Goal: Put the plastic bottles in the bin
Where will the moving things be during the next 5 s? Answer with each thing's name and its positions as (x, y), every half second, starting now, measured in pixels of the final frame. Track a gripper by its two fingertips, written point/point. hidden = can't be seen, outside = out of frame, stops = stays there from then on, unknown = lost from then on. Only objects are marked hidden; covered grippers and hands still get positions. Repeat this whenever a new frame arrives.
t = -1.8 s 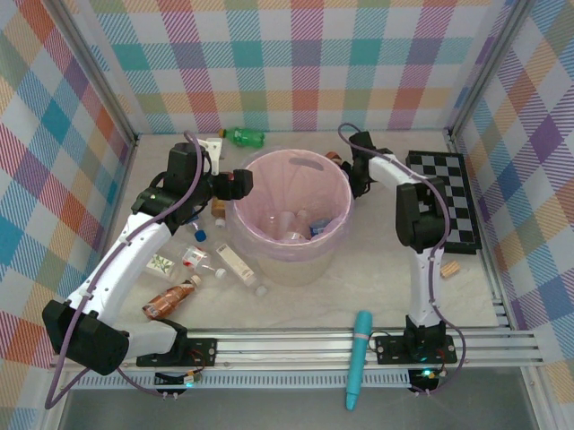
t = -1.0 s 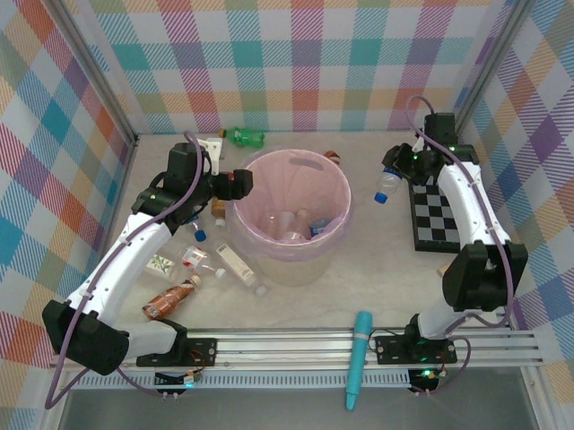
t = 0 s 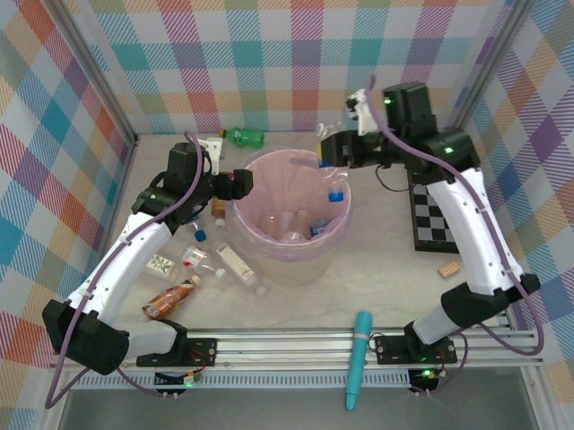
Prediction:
clear bottle with blue label and cap: (332, 160) (293, 191) (278, 215) (274, 225) (271, 228) stops
robot's right gripper: (325, 147)/(338, 145) (277, 185)/(290, 178) (267, 210)/(280, 205) (263, 221)/(286, 215) (261, 209)/(291, 200) (277, 182)/(309, 171) (337, 130)/(369, 137) (331, 139)/(357, 153) (315, 149)/(339, 162) (316, 157)/(335, 168) (327, 163)/(339, 170)

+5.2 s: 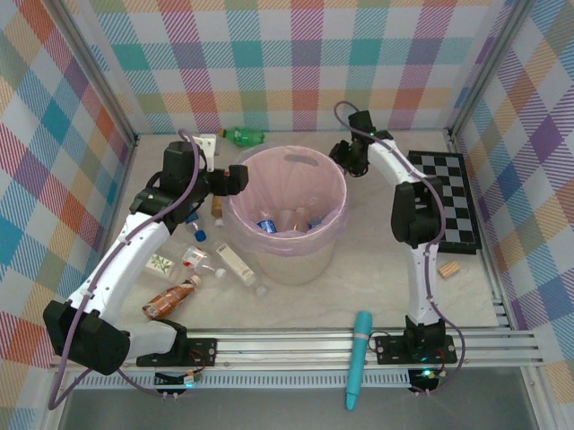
bin with pink liner: (286, 212) (286, 213) (287, 214) (290, 214) (290, 213) (290, 213) (290, 213) (290, 213) (290, 213) (320, 210) (338, 206)
clear bottle with blue label and cap: (267, 227) (267, 228) (268, 228) (269, 228) (268, 228) (268, 228) (268, 228) (268, 228) (269, 228) (295, 223) (313, 215)
brown coffee bottle: hidden (377, 149) (359, 140) (309, 155) (288, 196) (289, 214) (296, 223) (297, 223) (298, 223) (325, 221) (342, 216)
robot's left gripper: (207, 172)/(238, 167) (209, 172)/(240, 168) (212, 174)/(242, 169) (213, 173)/(243, 169) (219, 174)/(243, 170) (225, 176)/(246, 173) (226, 176)/(247, 173) (227, 177)/(247, 173) (241, 177)/(255, 174) (272, 164)/(282, 161) (289, 151)/(311, 145)
robot's right gripper: (338, 158)/(351, 164) (377, 133)/(391, 140) (373, 109)/(387, 115) (297, 135)/(311, 133) (275, 181)/(290, 177) (275, 201)/(295, 197) (269, 198)/(296, 192) (318, 163)/(348, 157) (351, 195)/(372, 198) (367, 190)/(386, 196) (388, 189)/(405, 195)

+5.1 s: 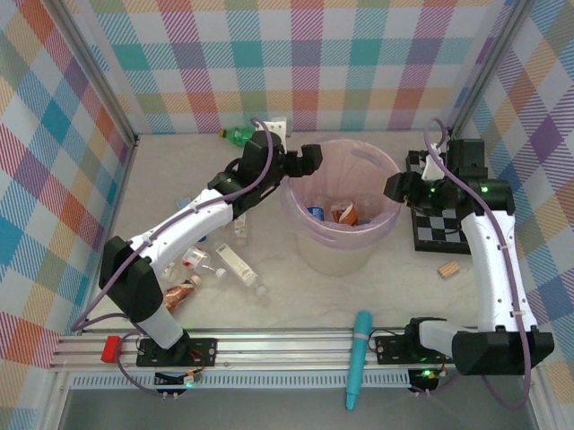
robot's left gripper: (286, 152)/(314, 145) (278, 148)/(309, 142) (229, 127)/(244, 102) (238, 147)/(246, 120) (247, 154)/(254, 128) (250, 155)/(252, 129) (251, 149)/(250, 132) (250, 149)/(249, 134) (242, 142)/(243, 122) (246, 153)/(248, 128) (248, 148)/(248, 127)

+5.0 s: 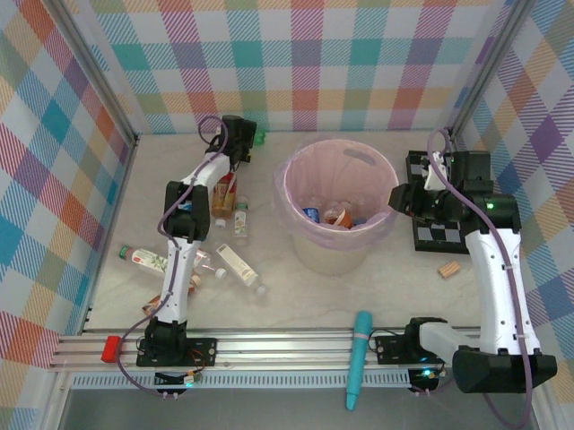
bin with pink liner: (336, 205) (336, 205) (336, 205) (336, 205) (336, 205) (336, 205) (336, 205) (336, 205) (336, 205) (333, 204) (307, 199)
clear bottle with blue label and cap: (311, 215) (311, 215) (311, 215) (311, 215) (311, 215) (311, 215) (311, 215) (311, 215) (311, 215) (308, 214) (287, 211)
brown coffee bottle: (338, 217) (338, 217) (338, 217) (338, 217) (338, 217) (338, 217) (338, 217) (338, 217) (338, 217) (335, 217) (312, 215)
green bottle with yellow cap: (244, 136) (244, 134) (243, 135) (243, 138) (244, 135) (244, 132) (244, 130) (243, 131) (237, 140) (228, 118) (226, 110)
robot's left gripper: (248, 149)/(248, 127) (249, 141)/(248, 130) (243, 153)/(244, 144) (226, 149)/(229, 122) (224, 147)/(226, 121) (234, 143)/(233, 118) (245, 139)/(242, 121) (244, 137)/(243, 126) (234, 155)/(234, 142) (225, 120)/(227, 107) (206, 118)/(213, 105)
robot's right gripper: (394, 198)/(404, 201) (396, 199)/(406, 202) (395, 199)/(405, 202) (396, 199)/(405, 202) (396, 199)/(406, 203) (396, 199)/(406, 203) (398, 199)/(408, 202) (398, 199)/(408, 202) (398, 199)/(408, 202) (391, 195)/(400, 199) (356, 184)/(365, 186)

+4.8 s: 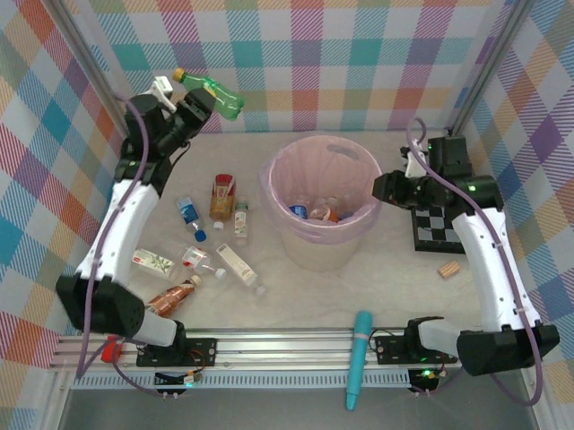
bin with pink liner: (321, 201) (287, 197) (280, 196) (281, 196) (282, 195) (281, 195) (281, 196) (288, 198) (303, 202) (317, 207) (315, 208)
clear bottle with blue label and cap: (299, 212) (269, 210) (260, 209) (259, 209) (259, 209) (259, 209) (259, 209) (266, 211) (278, 215) (291, 219) (288, 220)
brown coffee bottle: (325, 216) (294, 213) (283, 212) hidden hidden hidden hidden hidden hidden hidden hidden
green bottle with yellow cap: (211, 94) (249, 134) (278, 172) (278, 188) (278, 196) (277, 196) (278, 197) (285, 199) (297, 204) (309, 210) (308, 210)
clear square bottle with cream label: (239, 266) (239, 266) (239, 266) (239, 266) (239, 266) (239, 266) (239, 266) (239, 266) (240, 265) (240, 264) (230, 249)
robot's left gripper: (205, 107)/(209, 93) (236, 147)/(248, 140) (264, 177)/(283, 175) (259, 176)/(292, 174) (181, 204)/(211, 191) (196, 260)/(221, 241) (209, 272)/(230, 251) (217, 277)/(237, 255) (227, 278)/(247, 258) (238, 279)/(256, 263) (237, 272)/(250, 260)
robot's right gripper: (376, 188)/(385, 190) (339, 180)/(348, 181) (334, 179)/(342, 180) (335, 177)/(342, 178) (351, 160)/(356, 160) (343, 160)/(360, 160) (333, 164)/(344, 164) (350, 163)/(351, 163) (370, 168)/(371, 168) (376, 173)/(376, 173) (374, 174)/(375, 174)

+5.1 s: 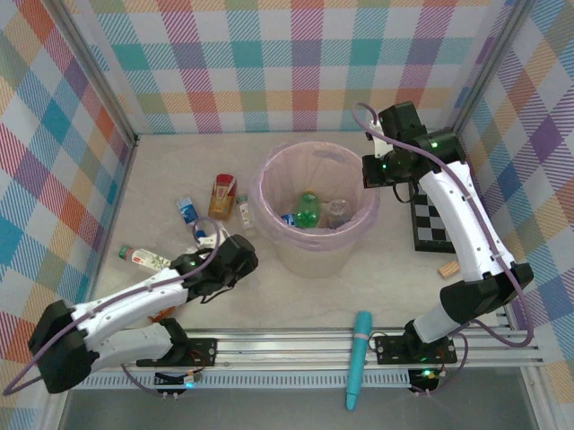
clear square bottle with cream label: (228, 245) (199, 184) (250, 173) (311, 179) (326, 198) (323, 203) (322, 203) (322, 206) stops
red and gold tea bottle: (222, 200) (222, 200) hidden hidden (222, 200) hidden (222, 200) (222, 200) (226, 196) (228, 186) (226, 164)
robot's left gripper: (233, 267)/(246, 255) (192, 212)/(208, 200) (267, 170)/(287, 168) (295, 196)/(315, 198) (297, 202)/(330, 206) (268, 170)/(306, 173) (174, 195)/(206, 181) (206, 202)/(231, 195) (210, 202)/(232, 196) (216, 196)/(232, 191) (200, 169)/(218, 163)

